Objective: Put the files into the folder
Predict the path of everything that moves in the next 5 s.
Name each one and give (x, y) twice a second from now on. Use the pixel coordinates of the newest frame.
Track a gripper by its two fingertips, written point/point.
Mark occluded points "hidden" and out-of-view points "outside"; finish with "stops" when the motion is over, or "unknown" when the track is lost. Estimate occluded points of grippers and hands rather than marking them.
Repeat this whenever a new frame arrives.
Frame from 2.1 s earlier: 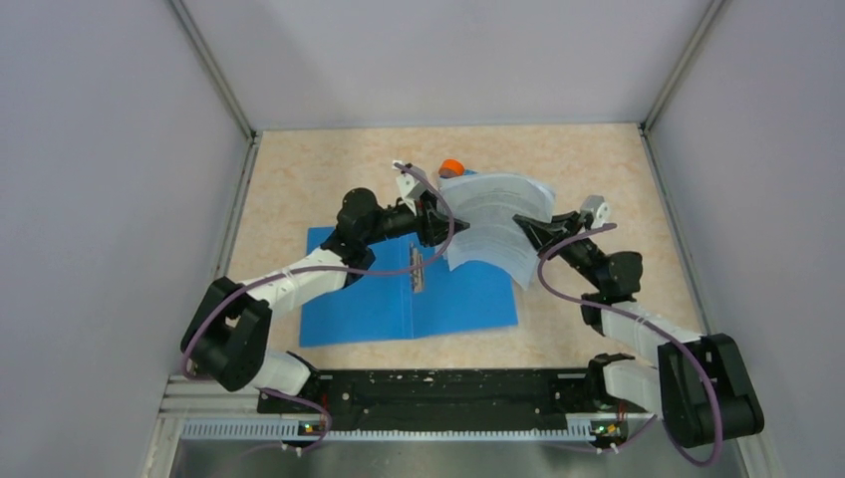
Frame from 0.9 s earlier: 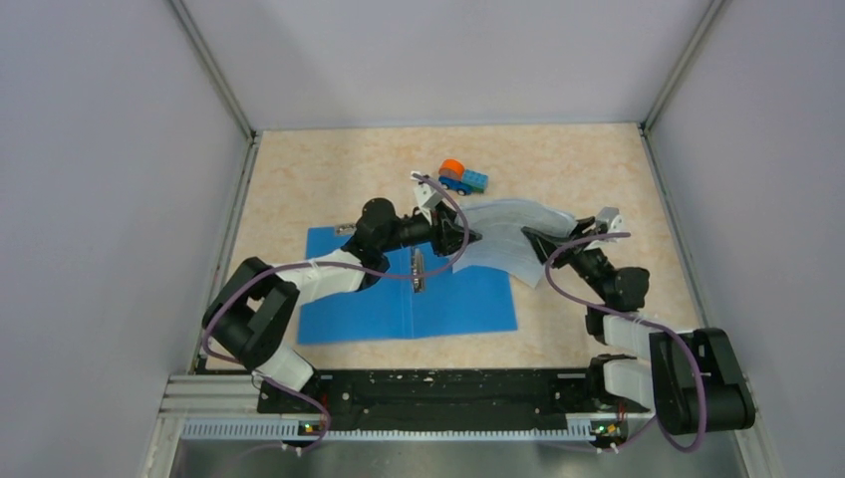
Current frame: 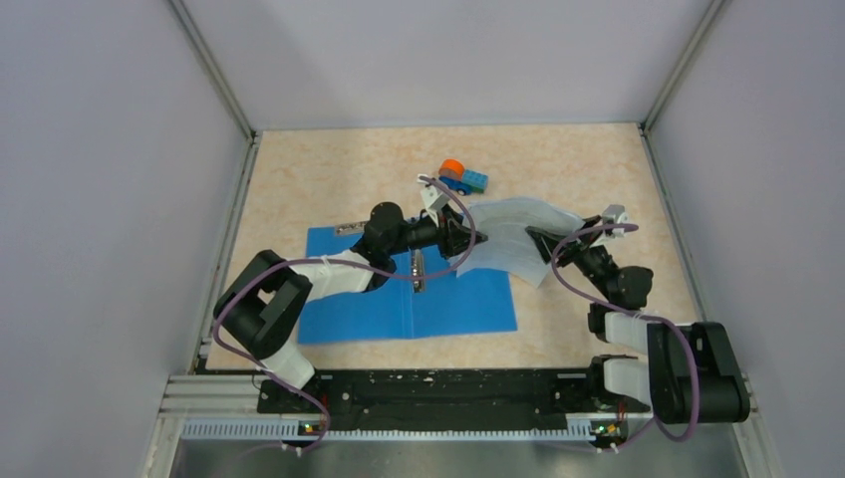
white printed paper sheets: (516, 236) (514, 235) (513, 214) (508, 207) (499, 199) (488, 190) (473, 232) (467, 253) (466, 259) stops
robot's left gripper: (486, 230)/(488, 236) (490, 237)/(490, 237) (481, 202)/(481, 202) (471, 204)/(471, 204) (464, 195)/(464, 195) (466, 179)/(466, 179) (443, 226)/(443, 226) (419, 250)/(429, 247) (398, 255)/(403, 254) (405, 267)/(405, 267) (407, 267)/(407, 267)
robot's right gripper: (530, 225)/(540, 216) (529, 225)/(540, 216) (527, 215)/(536, 198) (523, 211)/(525, 194) (525, 198)/(525, 198) (508, 171)/(508, 171) (485, 214)/(485, 214) (479, 233)/(479, 233) (482, 241)/(482, 241) stops

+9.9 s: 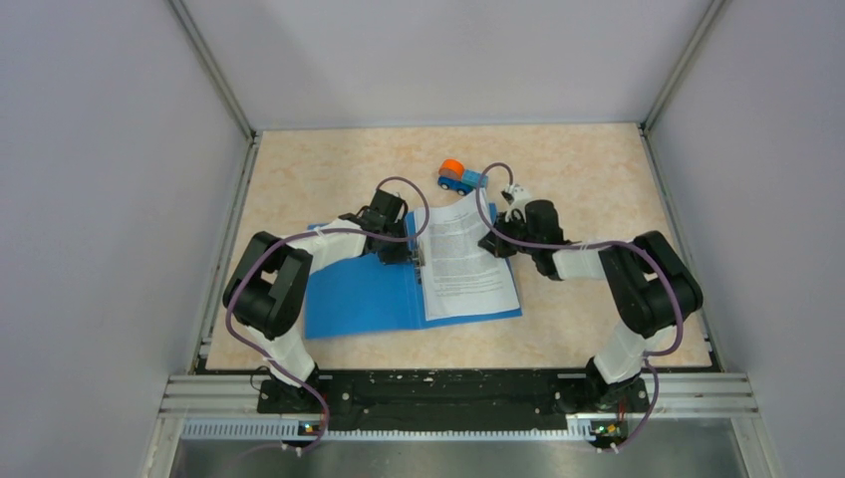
robot's left gripper: (410, 261)/(410, 261) (411, 261)/(411, 261) (411, 261)/(411, 261) (411, 261)/(411, 261) (411, 261)/(411, 261) (412, 257)/(412, 257) (382, 236)/(382, 236) (353, 235)/(353, 235) (351, 237)/(351, 237) stops
robot's right gripper: (479, 242)/(479, 242) (477, 244)/(478, 244) (475, 245)/(484, 243) (477, 241)/(496, 239) (489, 241)/(508, 240) (455, 238)/(467, 236) (425, 251)/(434, 249) (416, 248)/(422, 246) (418, 253)/(423, 251) stops

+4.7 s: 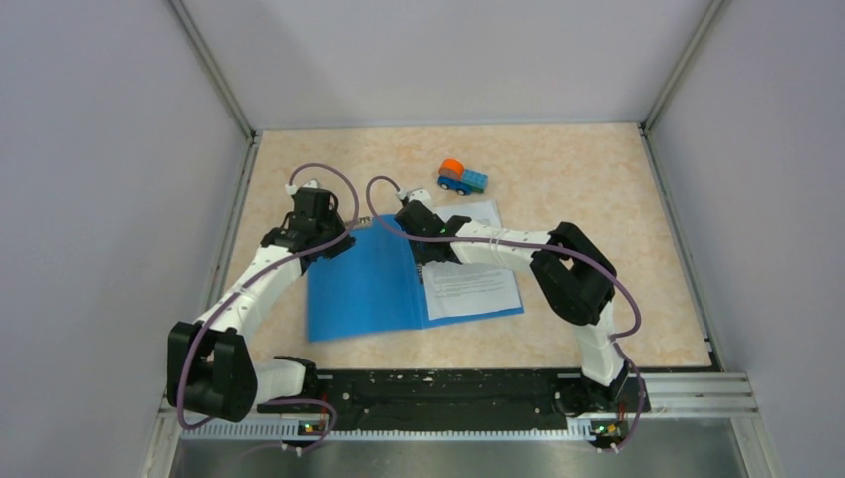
robot's left gripper: (352, 242)/(352, 242) (352, 245)/(352, 245) (349, 245)/(349, 245) (353, 247)/(353, 247) (375, 240)/(375, 240) (408, 222)/(408, 222) (420, 232)/(420, 232) (422, 247)/(422, 247) stops

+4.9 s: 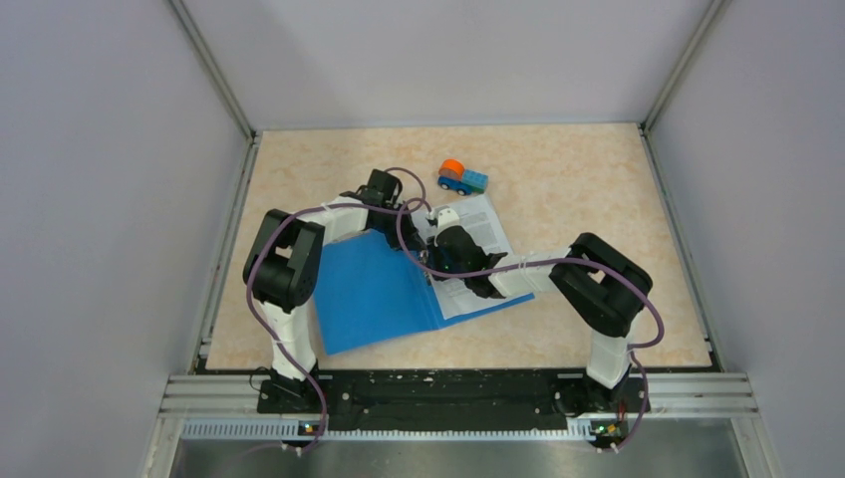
robot's right gripper: (429, 263)/(431, 262) (429, 263)/(431, 262) (428, 265)/(433, 263) (426, 254)/(432, 252) (422, 254)/(426, 252) (418, 258)/(421, 256) (419, 262)/(421, 260) (420, 264)/(421, 264) (425, 272)/(425, 272) (428, 276)/(428, 276) (430, 279)/(430, 279)

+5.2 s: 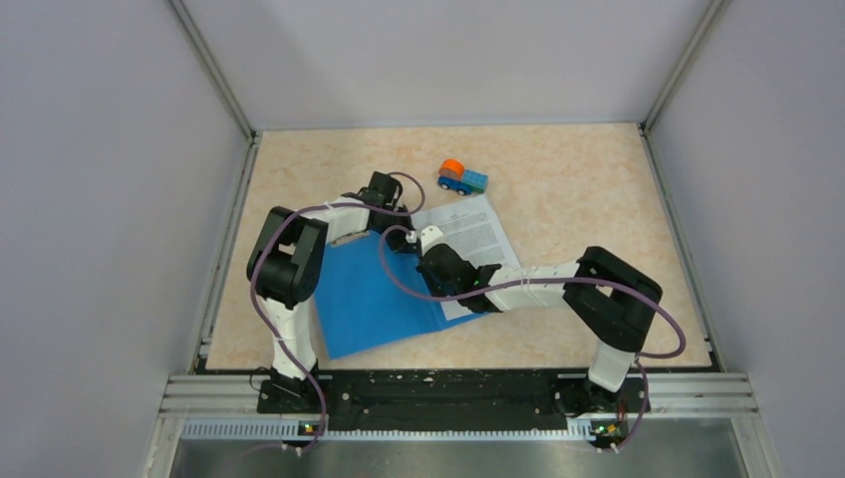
robot's left gripper: (426, 253)/(426, 253) (426, 253)/(426, 253) (427, 253)/(427, 253) (427, 253)/(427, 253) (426, 247)/(426, 247) (430, 213)/(435, 211) (323, 204)/(355, 187) (288, 247)/(318, 223) (280, 258)/(307, 232) (294, 272)/(313, 243) (324, 283)/(333, 265)
robot's right gripper: (430, 281)/(430, 281) (429, 282)/(429, 282) (420, 285)/(420, 285) (425, 291)/(425, 291) (434, 277)/(439, 275) (443, 261)/(458, 258) (425, 262)/(452, 257) (414, 265)/(440, 259) (418, 268)/(428, 264) (439, 271)/(444, 270) (437, 271)/(442, 270)

